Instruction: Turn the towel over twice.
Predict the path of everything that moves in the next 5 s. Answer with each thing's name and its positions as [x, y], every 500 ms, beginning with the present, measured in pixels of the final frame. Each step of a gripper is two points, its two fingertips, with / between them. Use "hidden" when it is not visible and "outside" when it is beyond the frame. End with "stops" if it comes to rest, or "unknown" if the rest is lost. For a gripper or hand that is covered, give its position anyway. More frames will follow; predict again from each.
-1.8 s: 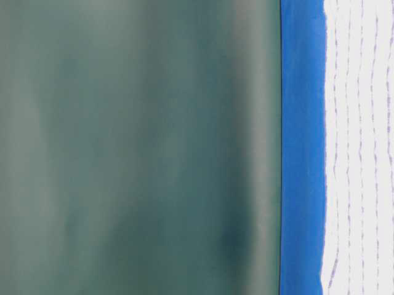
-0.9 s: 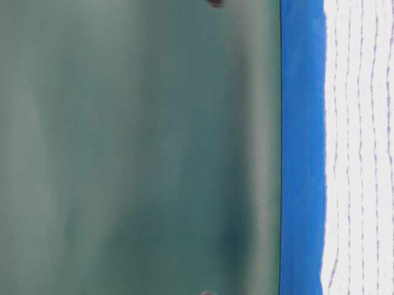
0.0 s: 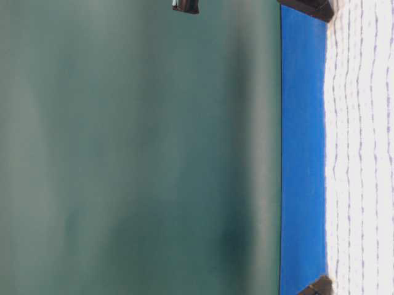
white towel with blue stripes: [363, 147] [352, 149] [340, 150] [283, 147] [236, 144] [252, 142] [307, 147] [351, 148] [358, 147] stops
left gripper: [328, 278]/[331, 291] [286, 270]/[289, 280] [244, 262]/[247, 268] [168, 255]/[170, 260] [130, 257]/[133, 262] [183, 274]/[186, 280] outside outside outside outside outside
right gripper: [328, 21]/[333, 14] [295, 24]/[299, 18] [262, 27]/[265, 22] [185, 25]/[188, 20] [122, 21]/[126, 17] outside outside outside outside outside outside

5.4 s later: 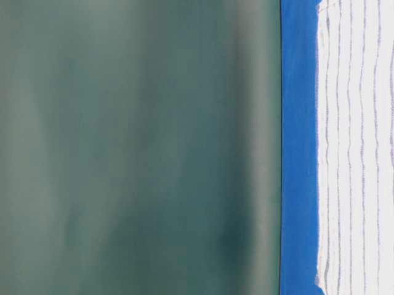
white towel with blue stripes: [358, 147] [358, 147] [358, 147] [358, 147] [358, 147] [358, 147] [357, 147] [340, 149] [272, 153] [213, 150] [240, 149]
left gripper: outside outside outside outside [298, 269]/[304, 273] [309, 266]/[315, 270] [316, 265]/[320, 269] [280, 269]/[284, 274] [163, 266]/[166, 271] [110, 270]/[114, 274] outside
right gripper: outside outside outside outside [298, 17]/[304, 13] [310, 17]/[315, 13] [316, 17]/[320, 13] [282, 21]/[286, 17] [177, 25]/[180, 20] [110, 17]/[114, 12] outside

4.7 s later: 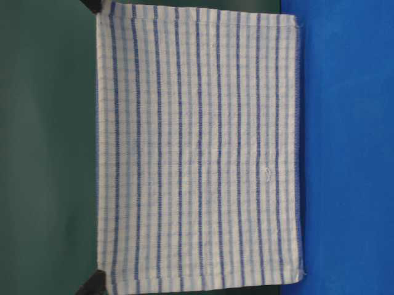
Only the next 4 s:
white towel with blue stripes: [199, 148] [265, 149] [332, 150] [350, 150] [355, 150] [360, 150] stops

